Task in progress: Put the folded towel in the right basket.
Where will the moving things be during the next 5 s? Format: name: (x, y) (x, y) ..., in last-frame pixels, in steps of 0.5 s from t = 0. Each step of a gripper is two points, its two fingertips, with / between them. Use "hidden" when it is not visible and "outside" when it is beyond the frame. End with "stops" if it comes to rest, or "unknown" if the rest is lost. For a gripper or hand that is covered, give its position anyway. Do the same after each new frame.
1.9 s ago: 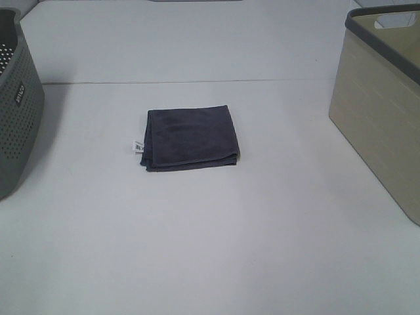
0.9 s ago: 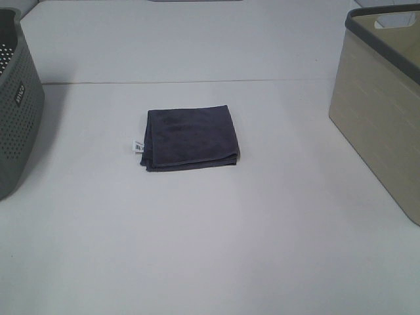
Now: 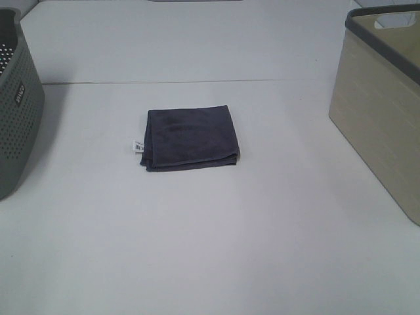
folded dark gray towel: (190, 138) (190, 138) (190, 138) (190, 138) (190, 138) (190, 138) (190, 138) (190, 138) (190, 138) (188, 139) (156, 143)
black robot gripper: outside outside outside outside outside outside outside (223, 82)/(270, 102) (217, 116)/(258, 133) (206, 114)/(242, 134) (181, 139)/(189, 143)

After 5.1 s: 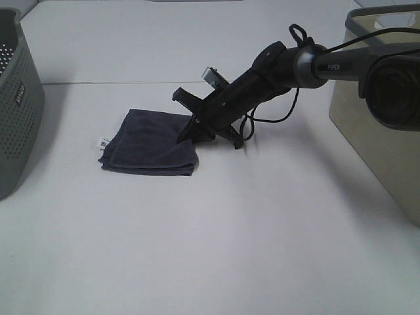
folded dark gray towel: (152, 143) (156, 141) (205, 110) (255, 11) (407, 18) hidden hidden hidden hidden hidden hidden
black robot gripper: (178, 142)/(182, 144) (179, 139)/(184, 140) (201, 79)/(205, 81) outside outside outside outside outside outside outside outside

